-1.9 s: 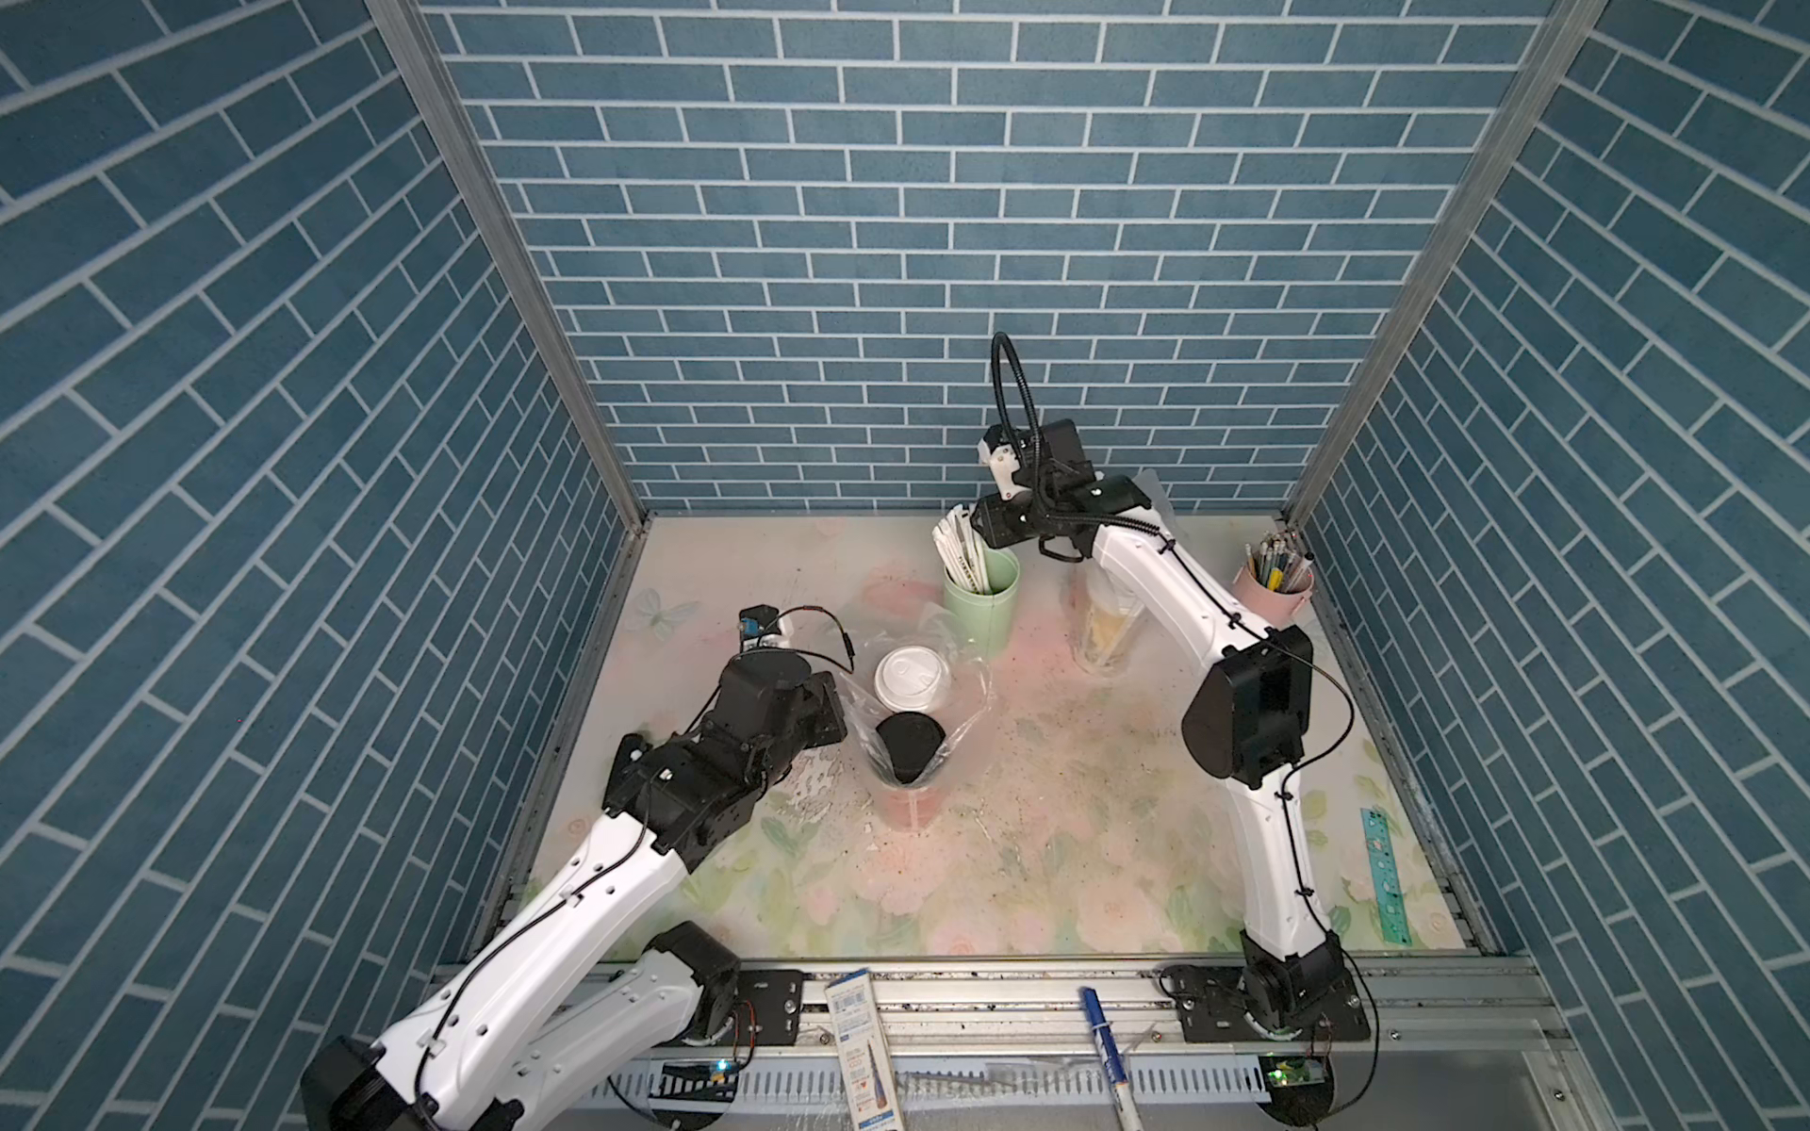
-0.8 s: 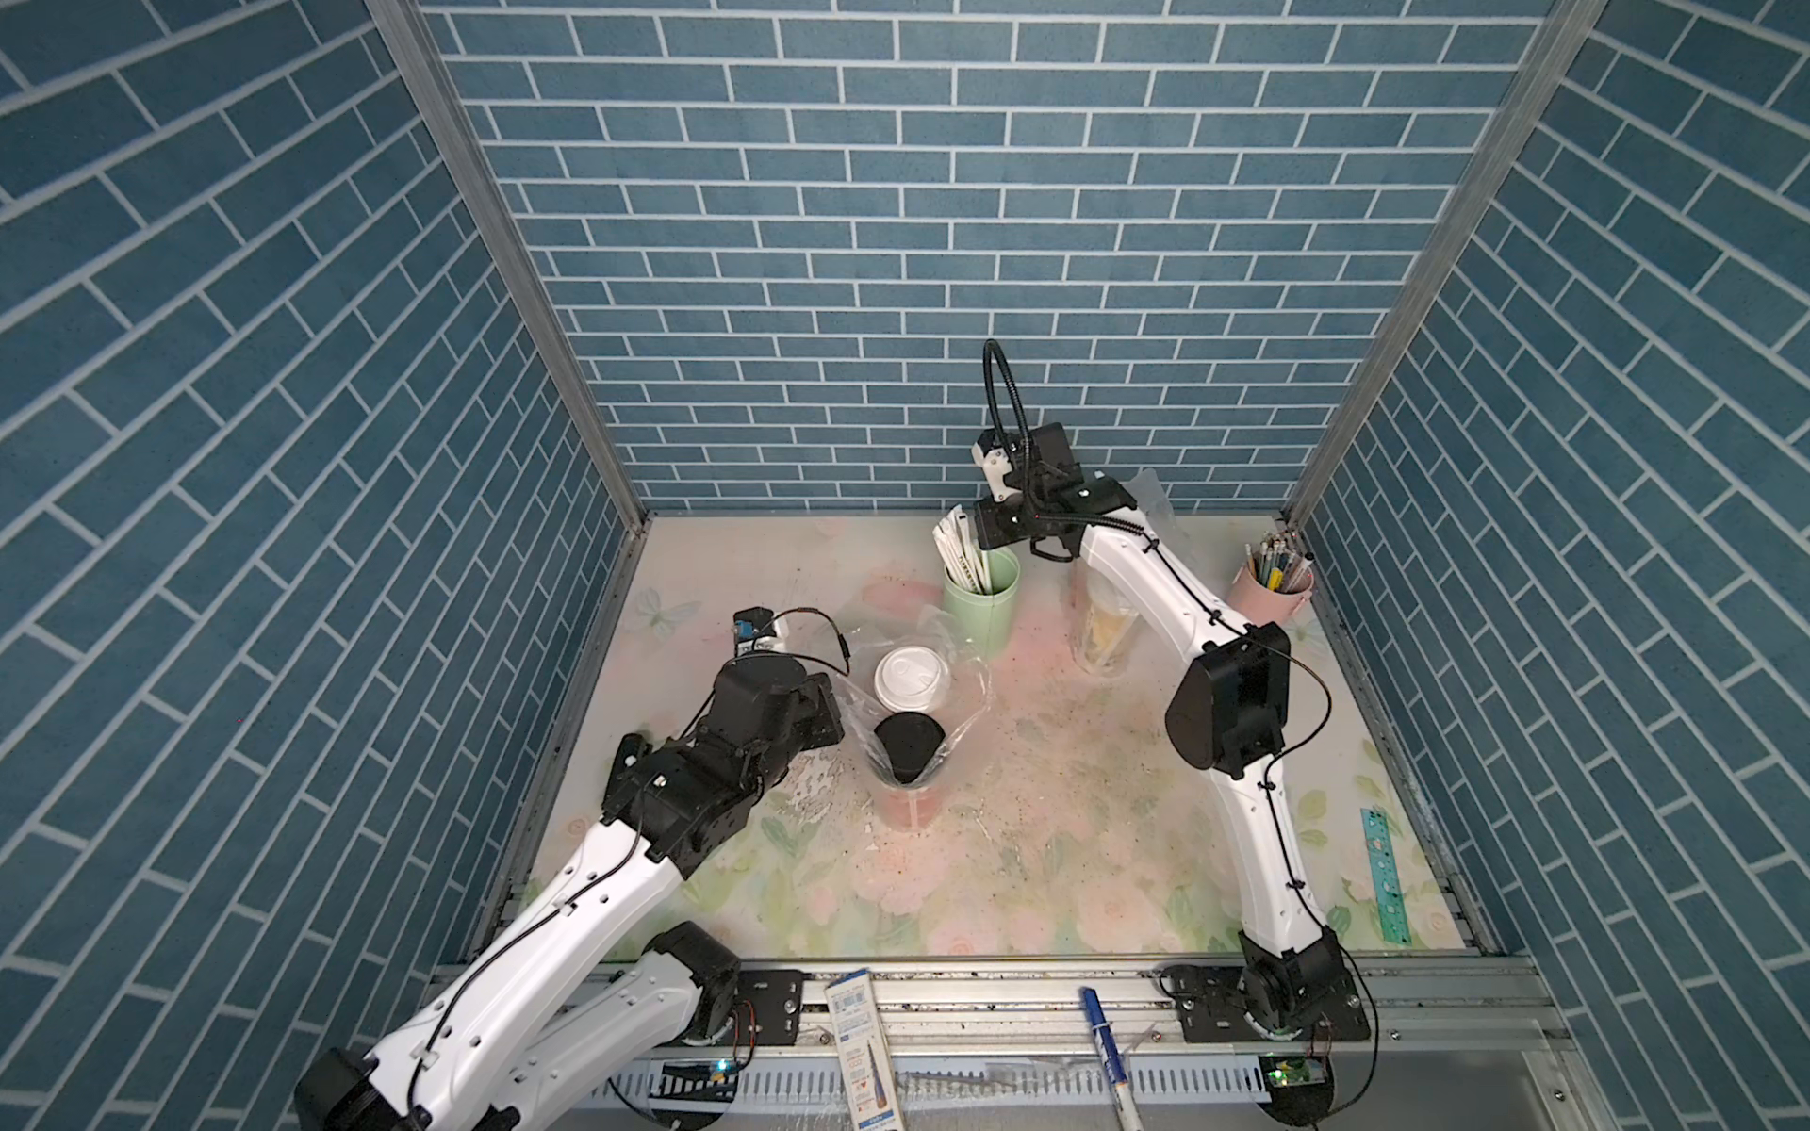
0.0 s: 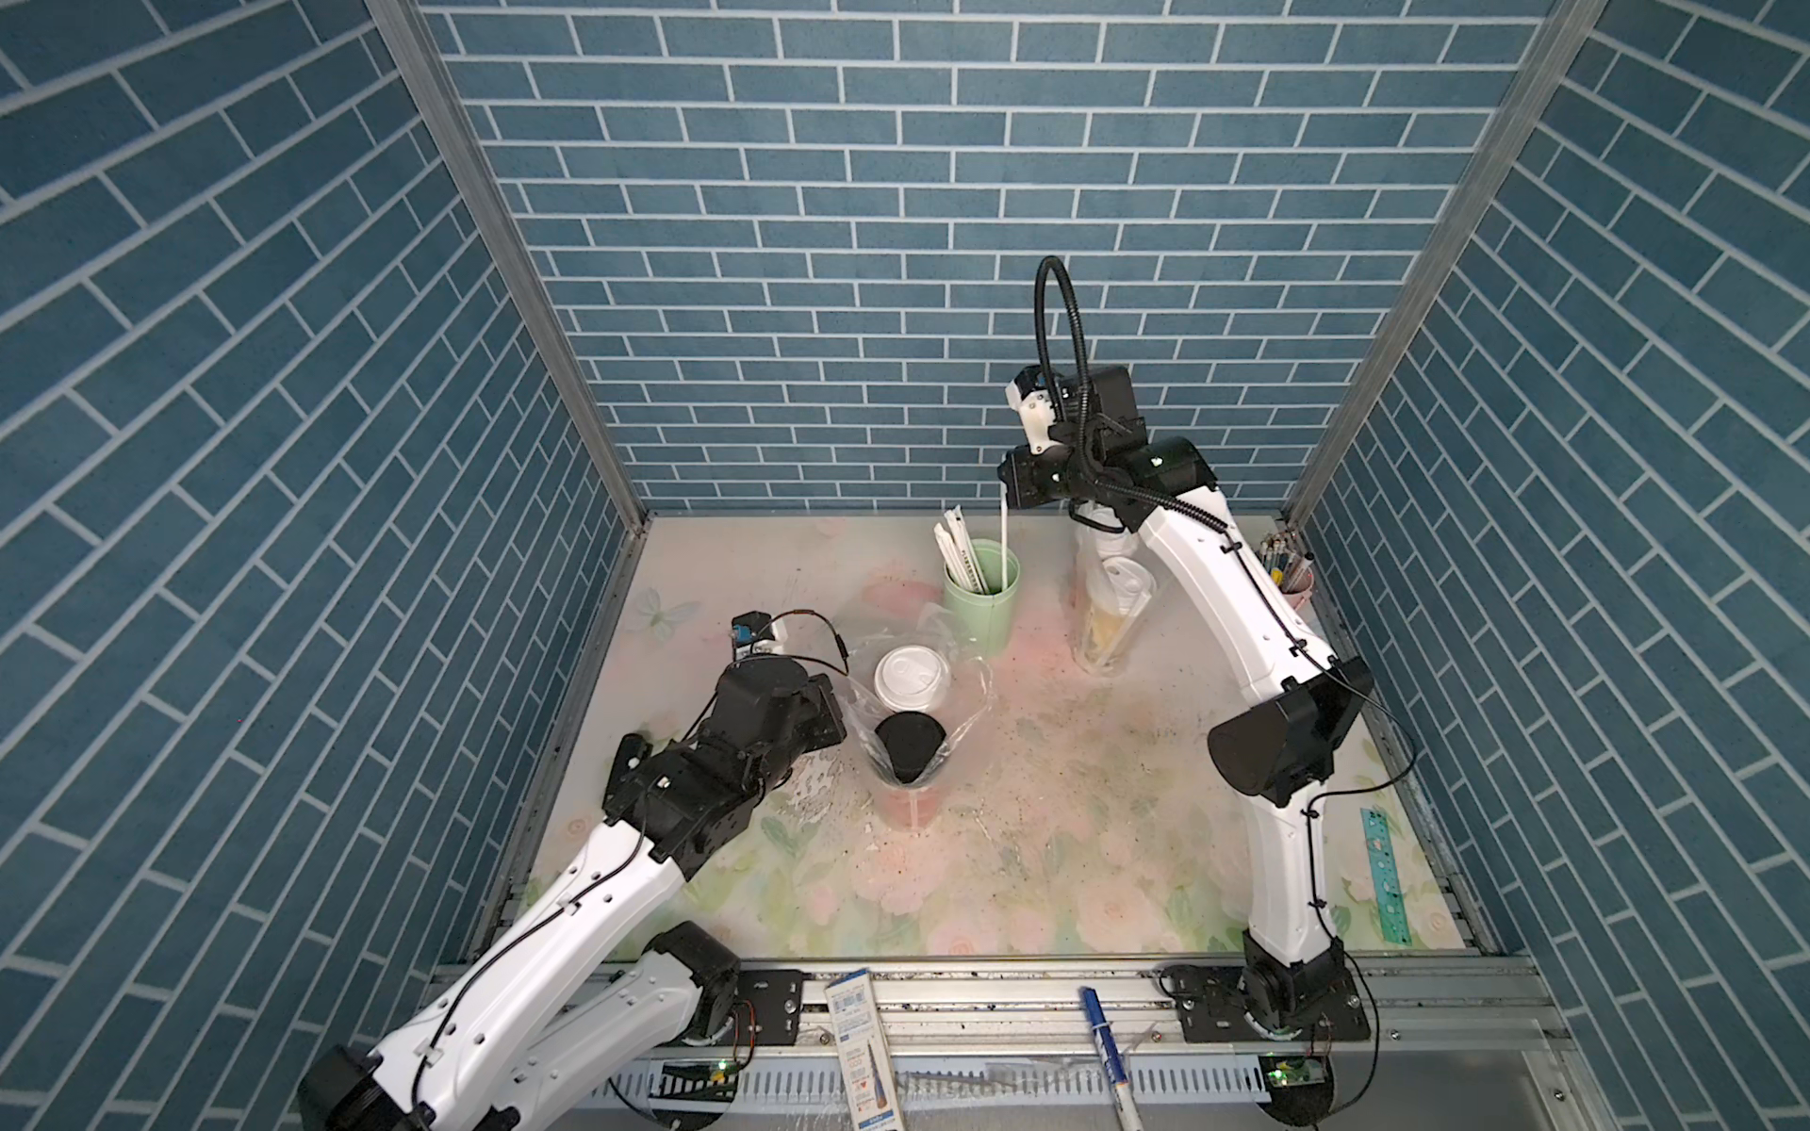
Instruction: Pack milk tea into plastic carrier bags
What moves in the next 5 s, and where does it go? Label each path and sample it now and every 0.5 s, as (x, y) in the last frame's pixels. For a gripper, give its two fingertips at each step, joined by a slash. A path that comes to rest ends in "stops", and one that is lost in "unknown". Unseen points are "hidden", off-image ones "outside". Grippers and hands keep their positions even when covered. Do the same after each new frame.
white paper-wrapped straw: (1004, 546) (1010, 540) (998, 529) (950, 664) (984, 642) (936, 701) (905, 713) (909, 743) (913, 774) (903, 797) (912, 796)
robot's right gripper: (1000, 472)/(1002, 471) (1009, 466)/(1011, 465) (1006, 452)/(1008, 451) (949, 606)/(951, 604) (998, 584)/(999, 583) (946, 634)/(947, 632) (912, 647)/(913, 645) (899, 665)/(900, 663) (902, 731)/(902, 729) (893, 772)/(902, 740) (913, 702)/(933, 652)

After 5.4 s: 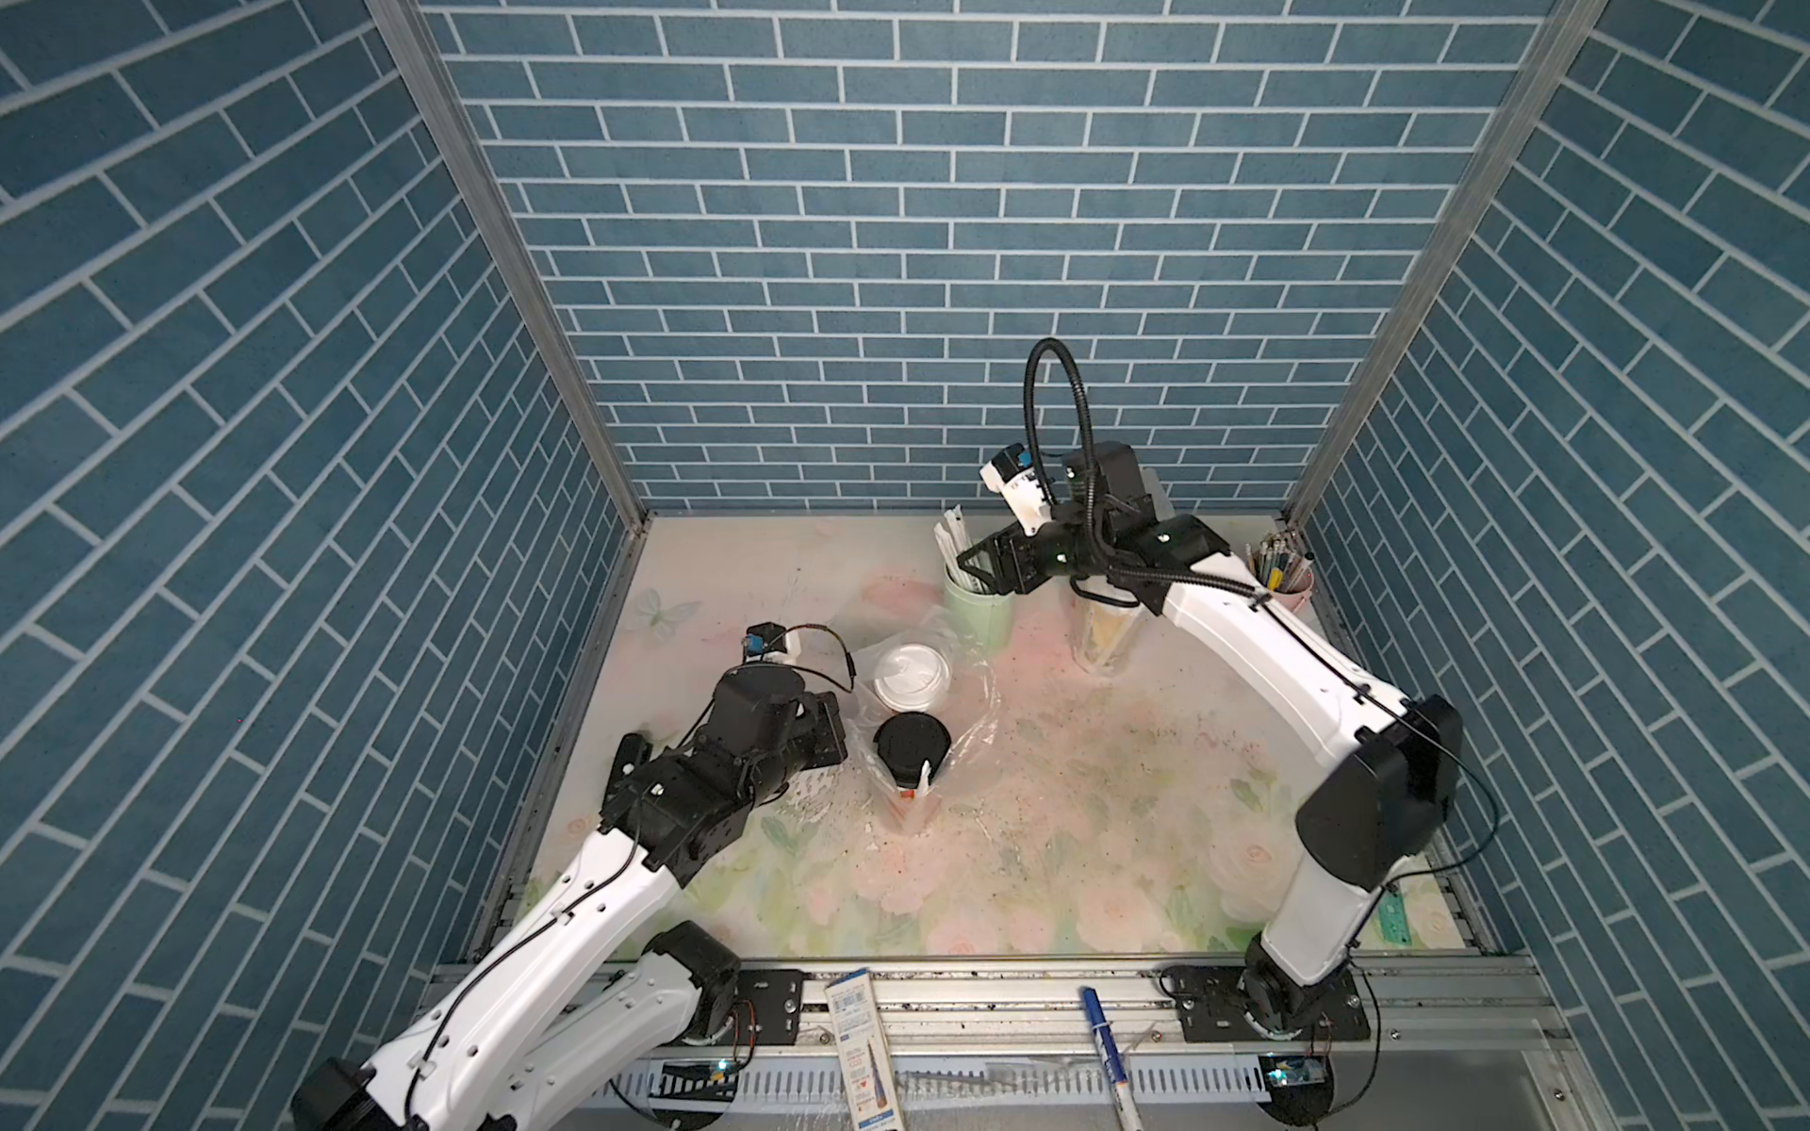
robot's right gripper: (961, 560)/(991, 543) (971, 513)/(994, 506) (956, 510)/(975, 505) (947, 514)/(963, 510) (938, 538)/(954, 532) (948, 527)/(966, 519) (934, 539)/(947, 532) (947, 537)/(948, 537) (988, 525)/(989, 524) (1016, 545)/(1038, 539) (1000, 531)/(1028, 525)

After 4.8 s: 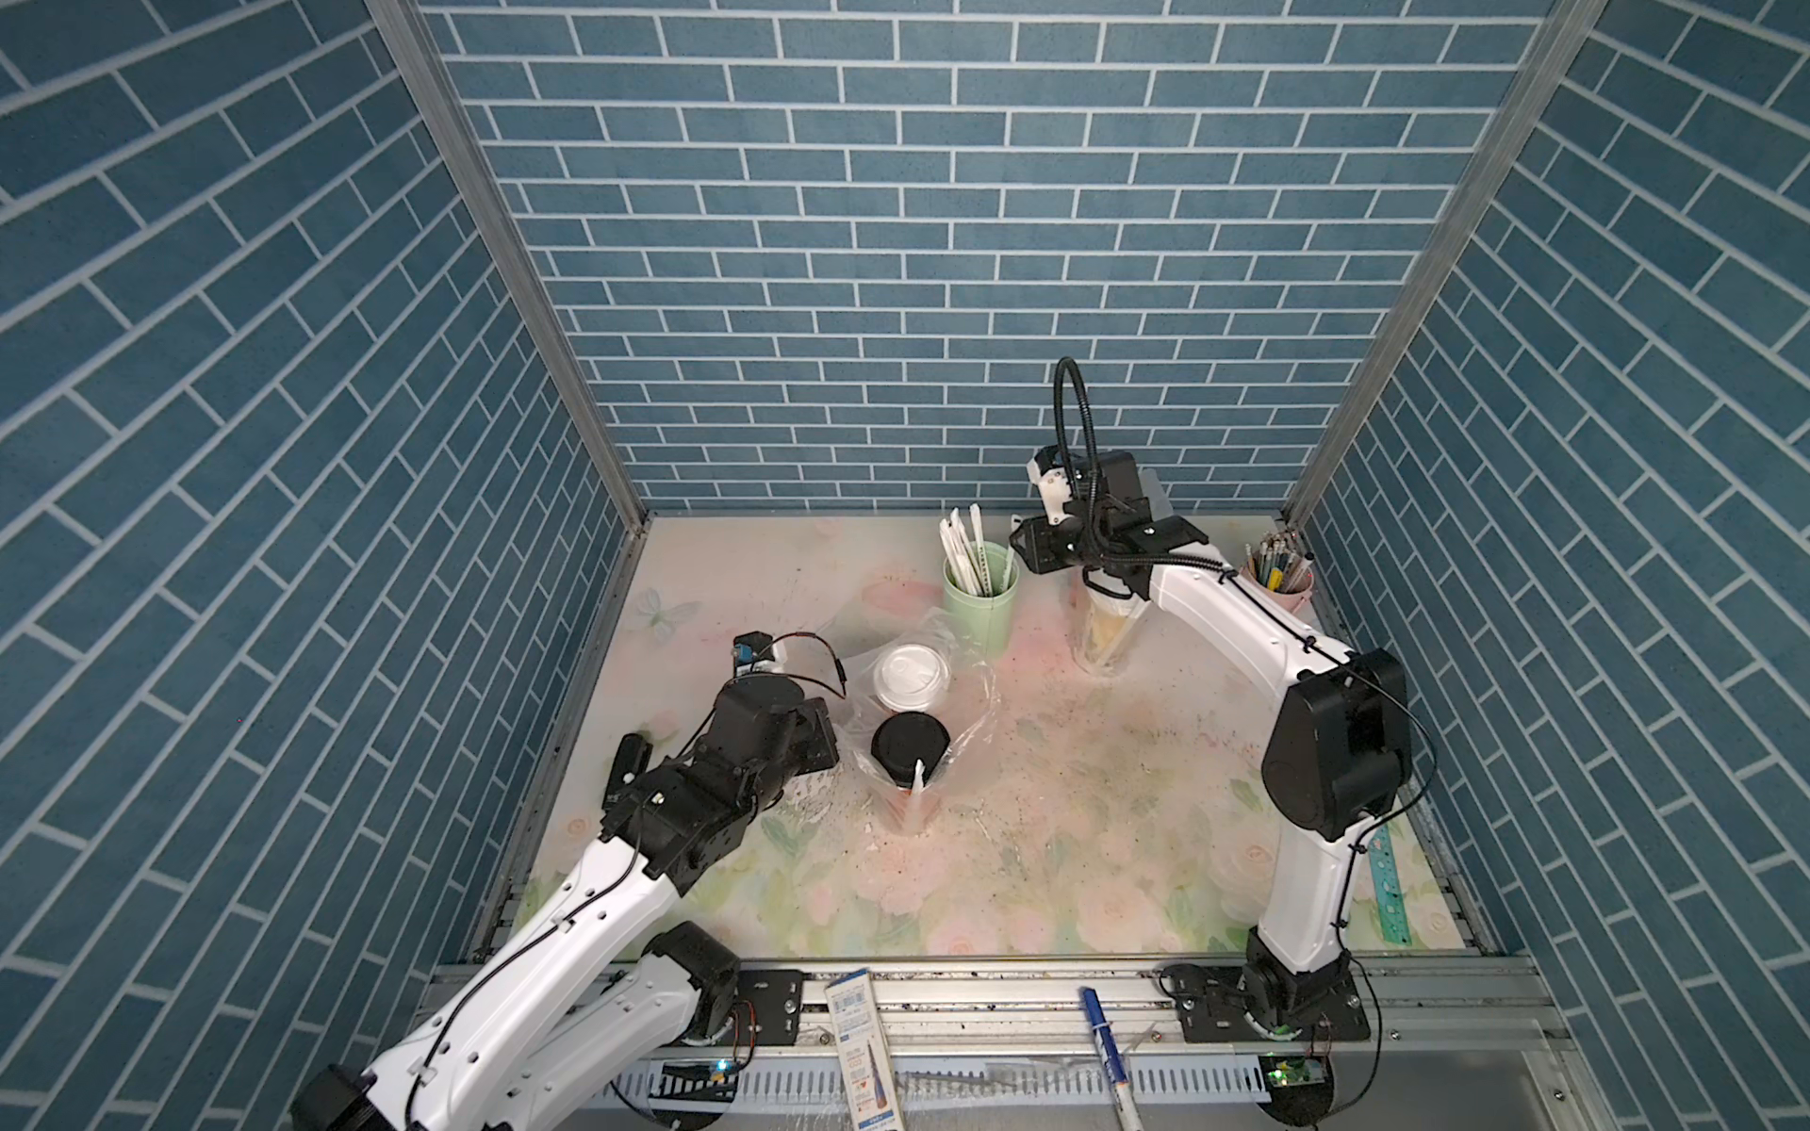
white paper-wrapped straw: (1004, 574) (1002, 571) (1004, 571) (1010, 563) (1026, 531) (977, 567) (929, 603) (894, 625) stops
robot's right gripper: (1010, 540)/(1032, 535) (994, 522)/(1021, 517) (1005, 520)/(1008, 519) (1015, 511)/(1016, 511) (1054, 465)/(1056, 464) (963, 544)/(964, 542) (916, 577)/(917, 575) (900, 555)/(901, 553) (893, 548)/(894, 547) (893, 542)/(894, 541) (881, 551)/(882, 550)

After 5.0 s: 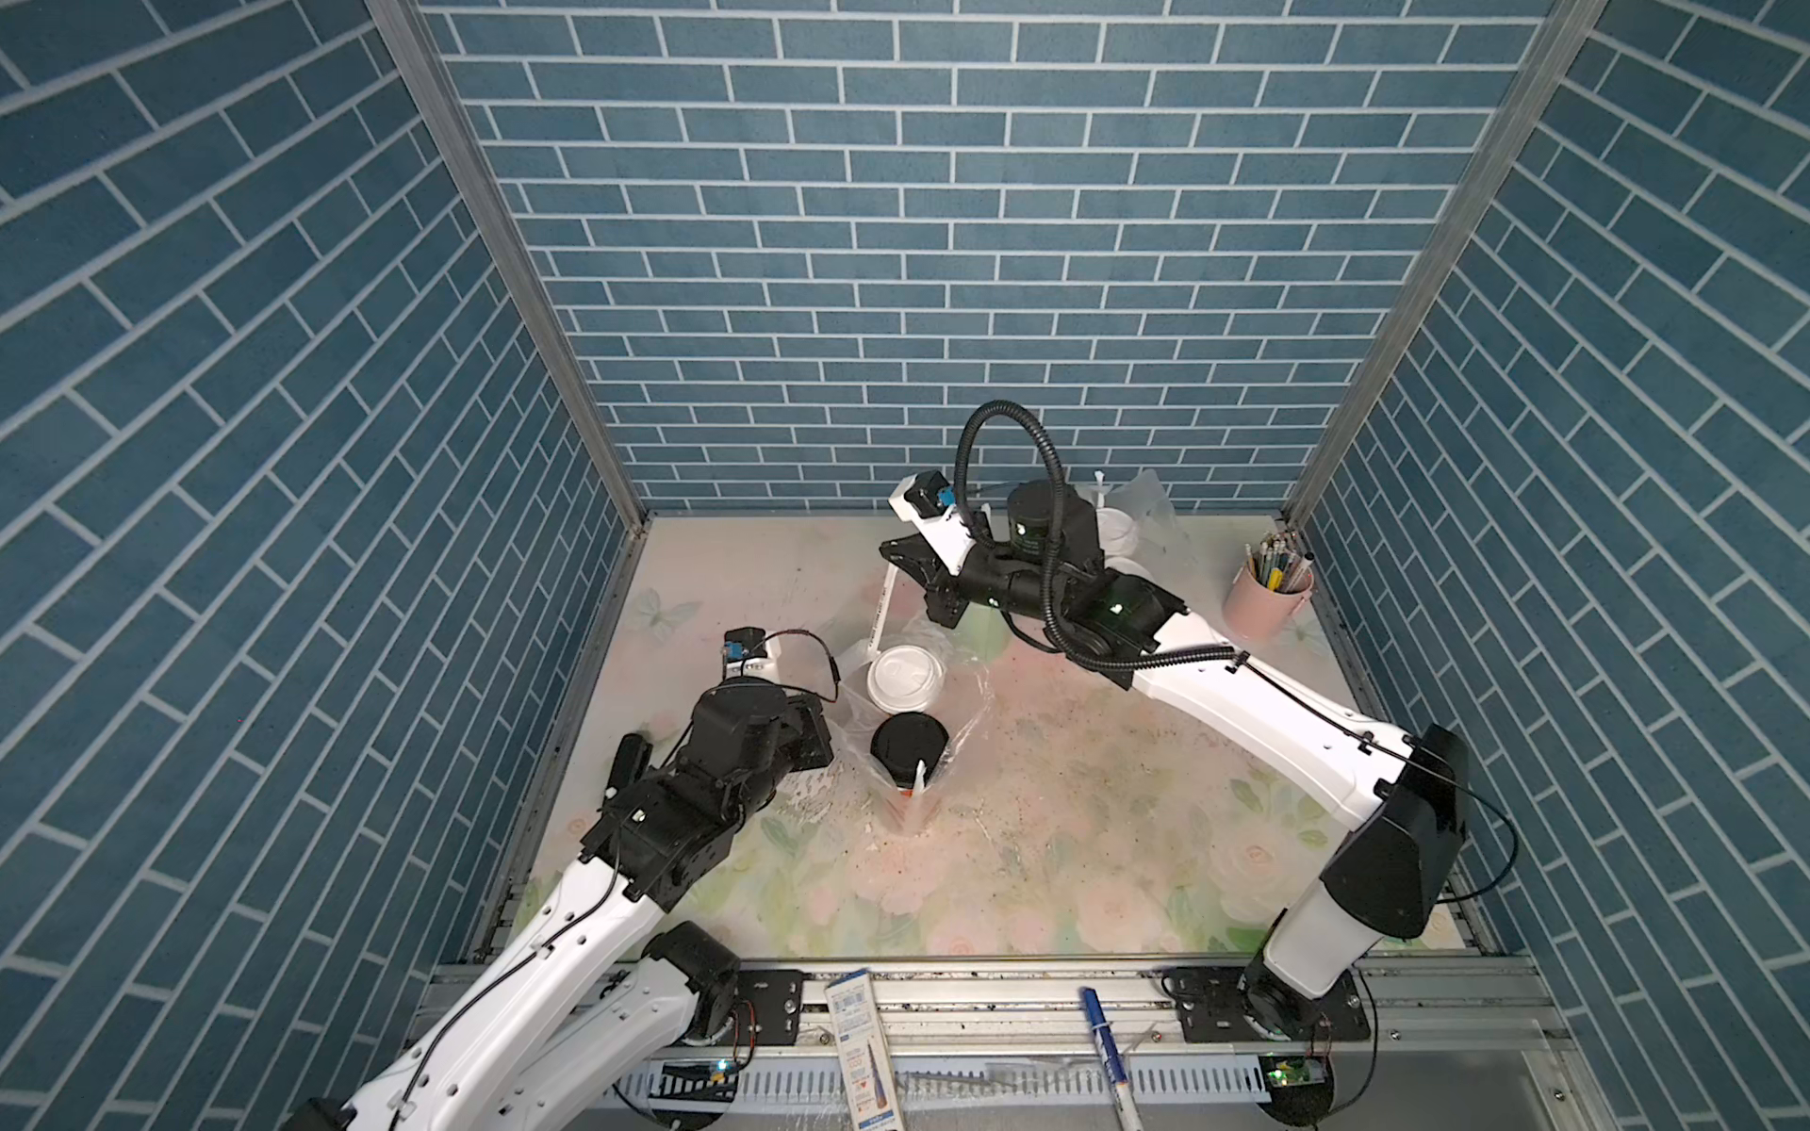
white paper-wrapped straw: (882, 619) (886, 634) (897, 651) stops
robot's left gripper: (818, 699)/(818, 699) (817, 693)/(817, 693) (812, 693)/(812, 693) (812, 693)/(813, 693) (815, 690)/(816, 689) (817, 690)/(817, 690) (804, 692)/(834, 686) (792, 687)/(864, 675) (775, 697)/(849, 690) (697, 669)/(783, 653) (640, 712)/(714, 680)
robot's right gripper: (881, 552)/(882, 550) (881, 564)/(882, 562) (885, 590)/(886, 588) (884, 620)/(898, 600) (876, 584)/(896, 559) (883, 603)/(884, 601) (877, 628)/(897, 602) (895, 606)/(928, 562) (946, 615)/(996, 561) (1172, 602)/(1250, 602) (1244, 686)/(1314, 714)

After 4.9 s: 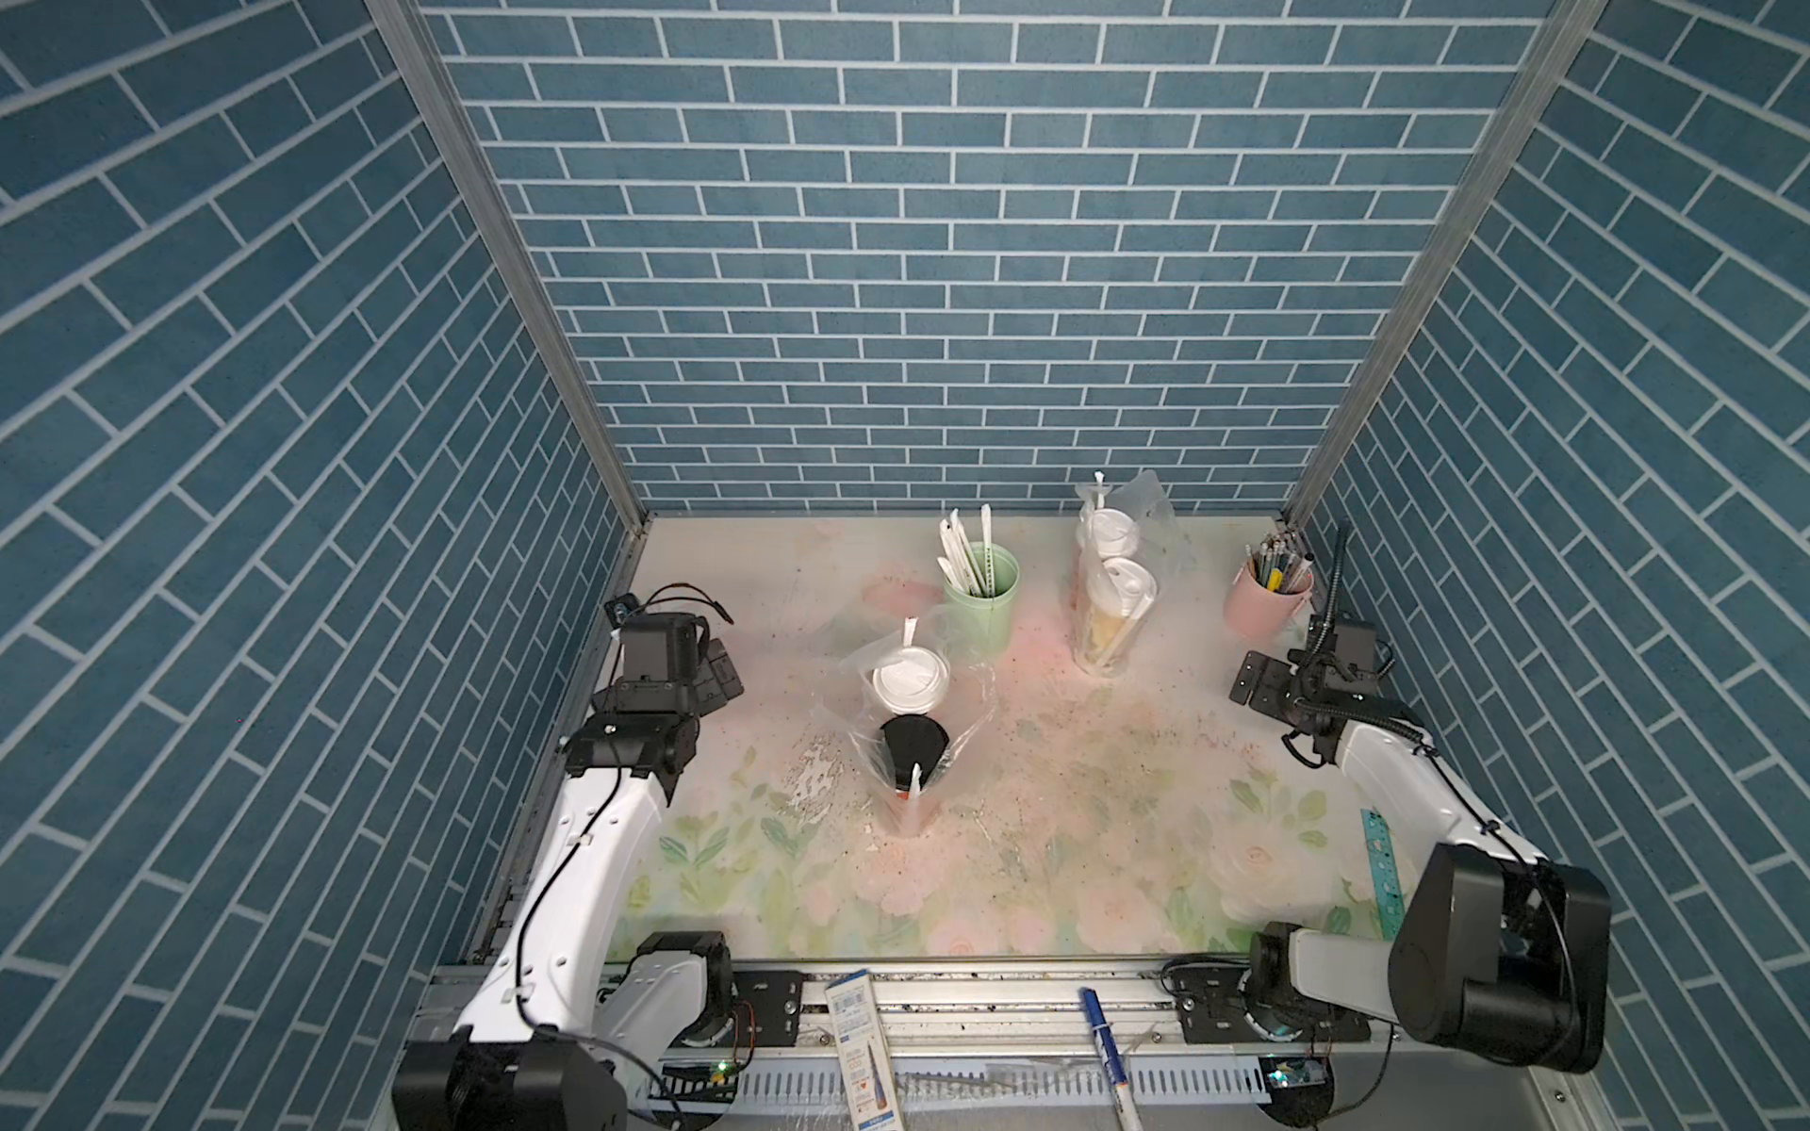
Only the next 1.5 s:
robot's left gripper: (635, 695)/(711, 660) (660, 734)/(730, 713) (692, 682)/(761, 674) (716, 671)/(783, 673)
robot's right gripper: (1245, 676)/(1315, 704) (1231, 670)/(1299, 691) (1196, 670)/(1265, 676) (1195, 668)/(1263, 674)

